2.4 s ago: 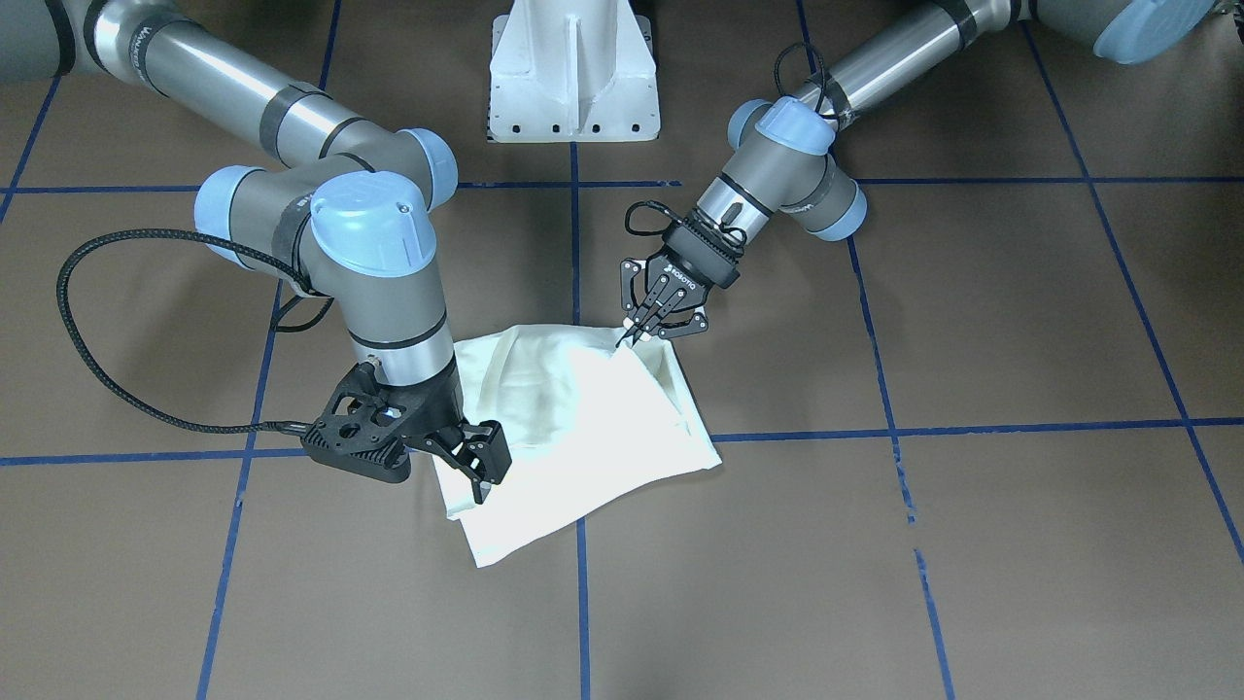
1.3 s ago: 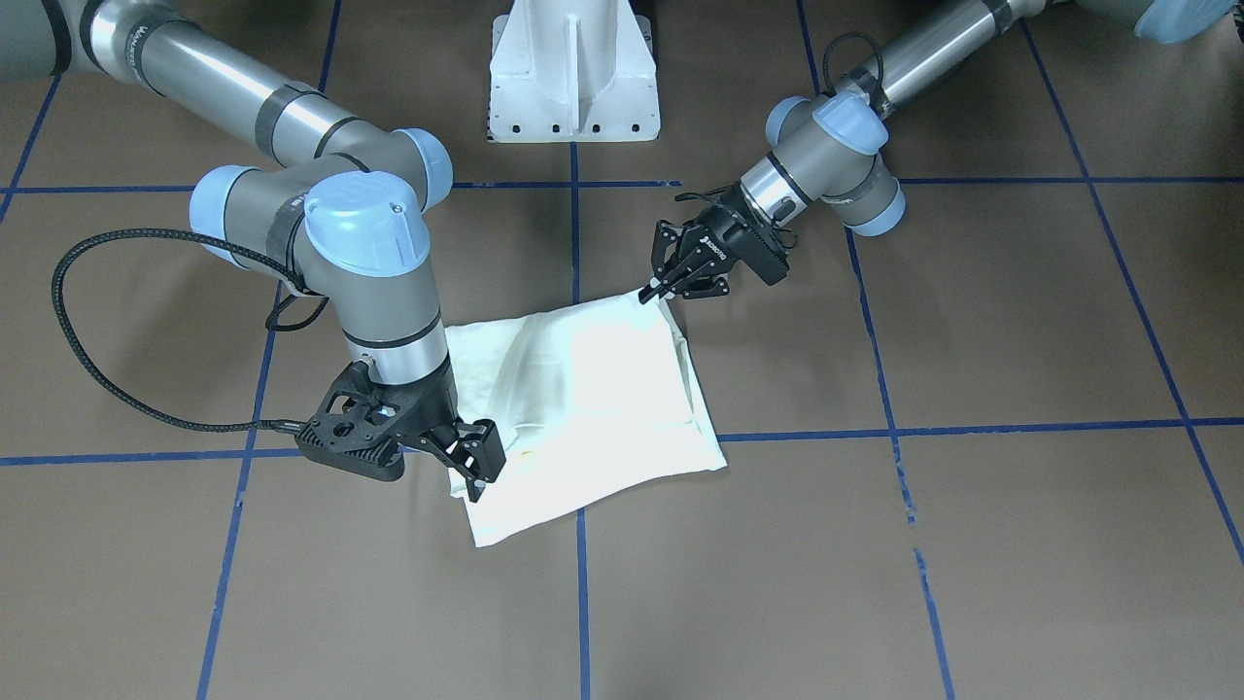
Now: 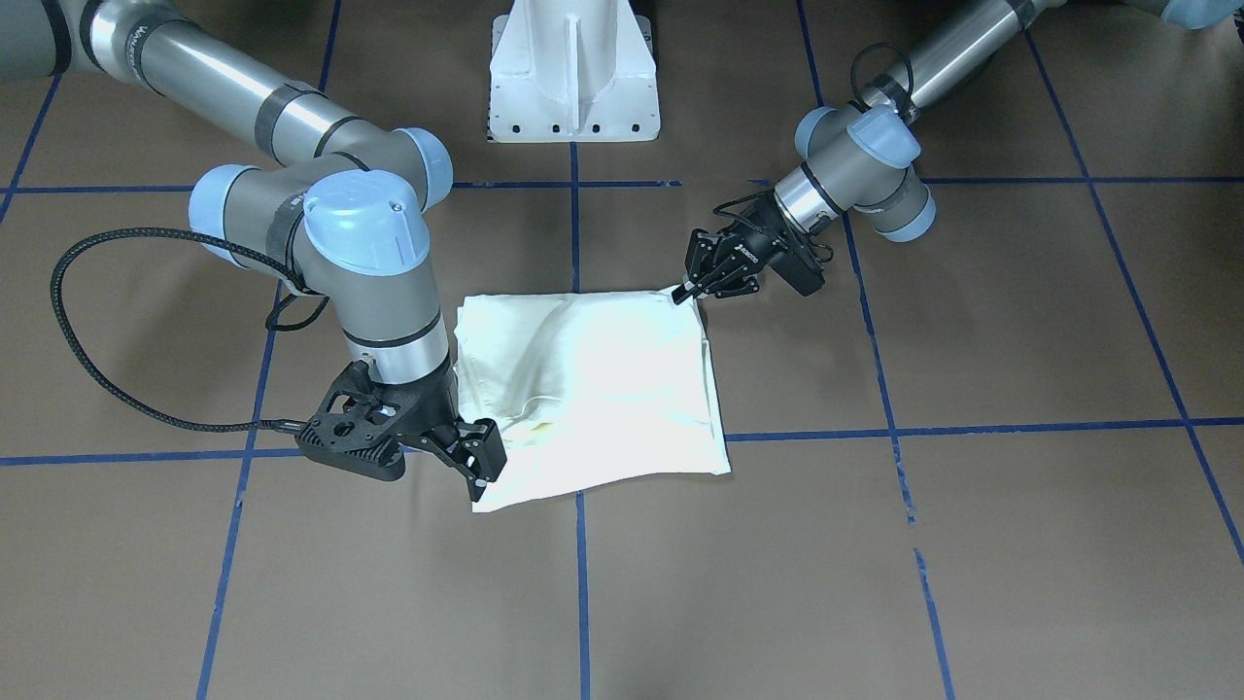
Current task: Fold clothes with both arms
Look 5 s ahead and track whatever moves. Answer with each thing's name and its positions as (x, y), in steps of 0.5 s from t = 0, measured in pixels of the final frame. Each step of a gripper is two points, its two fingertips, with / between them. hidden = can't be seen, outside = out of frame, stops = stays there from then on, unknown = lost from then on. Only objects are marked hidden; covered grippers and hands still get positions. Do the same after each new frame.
robot's left gripper: (675, 302)/(674, 302) (679, 306)/(677, 305) (711, 324)/(682, 304) (703, 333)/(659, 303) (673, 334)/(627, 307) (678, 328)/(633, 305) (678, 328)/(633, 307) (673, 323)/(627, 299) (708, 313)/(649, 292) (847, 304)/(771, 282) (1123, 304)/(1033, 276)
robot's right gripper: (476, 495)/(400, 474) (476, 495)/(400, 474) (480, 492)/(404, 472) (482, 490)/(405, 470) (480, 491)/(403, 471) (479, 492)/(402, 471) (478, 492)/(402, 471) (477, 489)/(398, 471) (425, 481)/(340, 471) (277, 452)/(174, 458) (16, 424)/outside

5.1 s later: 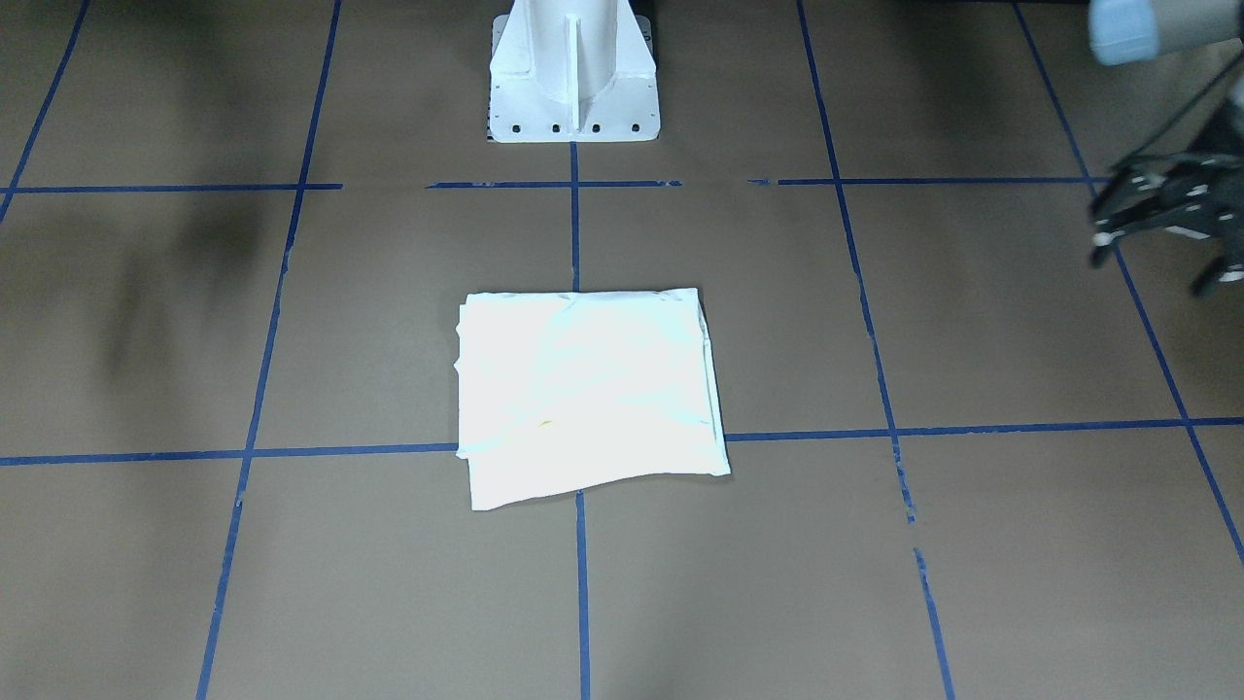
robot's left gripper: (1189, 295)/(1095, 267) outside outside stops

